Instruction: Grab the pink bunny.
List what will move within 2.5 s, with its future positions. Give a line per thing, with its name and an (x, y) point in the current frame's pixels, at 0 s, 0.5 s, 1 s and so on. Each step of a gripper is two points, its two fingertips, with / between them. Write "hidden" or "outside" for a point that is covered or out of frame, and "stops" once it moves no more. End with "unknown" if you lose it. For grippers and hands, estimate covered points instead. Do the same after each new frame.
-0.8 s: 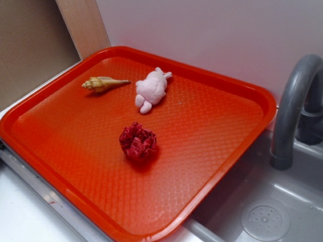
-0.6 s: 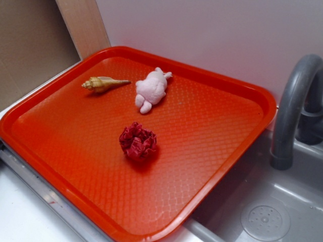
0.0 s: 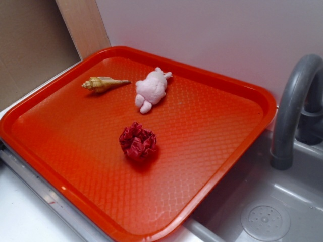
pink plush bunny: (152, 89) (152, 89) (152, 89) (152, 89) (156, 83) (157, 82)
robot's right gripper: outside (19, 19)/(39, 19) (96, 49)/(125, 49) (126, 83)/(157, 80) (145, 87)/(173, 82) (149, 88)/(170, 89)

